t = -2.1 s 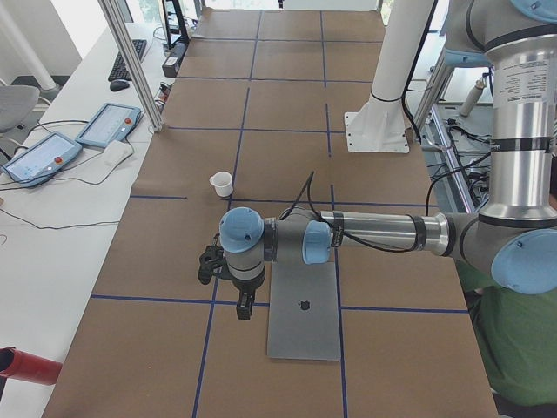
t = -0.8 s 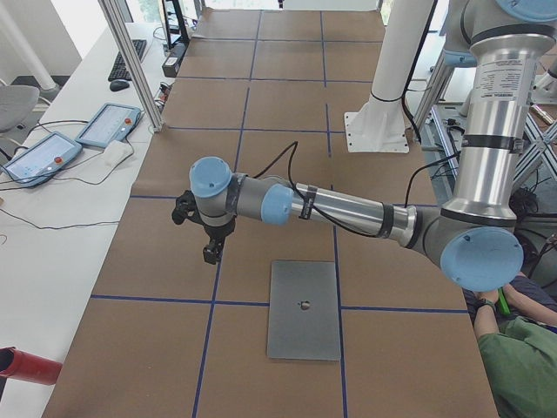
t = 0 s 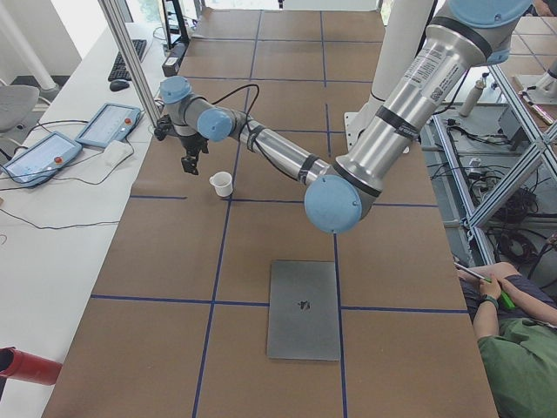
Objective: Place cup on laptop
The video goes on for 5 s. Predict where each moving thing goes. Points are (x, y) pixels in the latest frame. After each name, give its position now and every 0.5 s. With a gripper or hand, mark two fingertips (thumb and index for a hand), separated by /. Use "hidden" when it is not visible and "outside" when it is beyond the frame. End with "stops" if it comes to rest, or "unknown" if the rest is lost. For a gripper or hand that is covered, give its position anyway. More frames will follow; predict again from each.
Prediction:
white cup with handle: (222, 184) (222, 184) (222, 184) (224, 183) (225, 183) (227, 183) (218, 181) (217, 185) (238, 205) (268, 242) (290, 266)
black robot gripper: (189, 172)/(193, 171) (191, 179)/(195, 176) (196, 184)/(199, 181) (207, 186)/(211, 182) (210, 186)/(213, 182) (213, 185)/(214, 182) (203, 184)/(204, 181) (201, 188)/(202, 185) (222, 208)/(223, 205) (250, 247)/(250, 243) (273, 274)/(273, 271)
hand on the right: (497, 281)/(492, 275) (498, 282)/(493, 277) (499, 283)/(494, 278) (499, 284)/(494, 279) (499, 285)/(495, 279) (499, 284)/(494, 279) (499, 284)/(494, 279) (499, 284)/(495, 278) (501, 284)/(497, 278) (502, 282)/(500, 276) (502, 286)/(504, 281)

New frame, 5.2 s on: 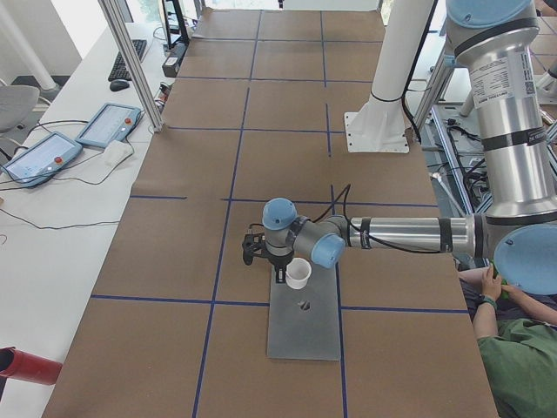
white cup with handle: (298, 273) (302, 290) (301, 294) (300, 296) stops
black robot gripper: (280, 283)/(280, 280) (285, 301)/(286, 297) (272, 300)/(273, 295) (257, 297)/(259, 289) (243, 294)/(245, 285) (235, 304)/(238, 294) (227, 315)/(231, 303) (234, 318)/(237, 306) (243, 316)/(244, 304) stops
hand with wristwatch on the left: (499, 276)/(491, 267) (492, 275)/(483, 274) (494, 278)/(484, 276) (496, 281)/(485, 278) (498, 284)/(487, 280) (499, 285)/(488, 280) (501, 285)/(490, 280) (498, 287)/(487, 283) stops

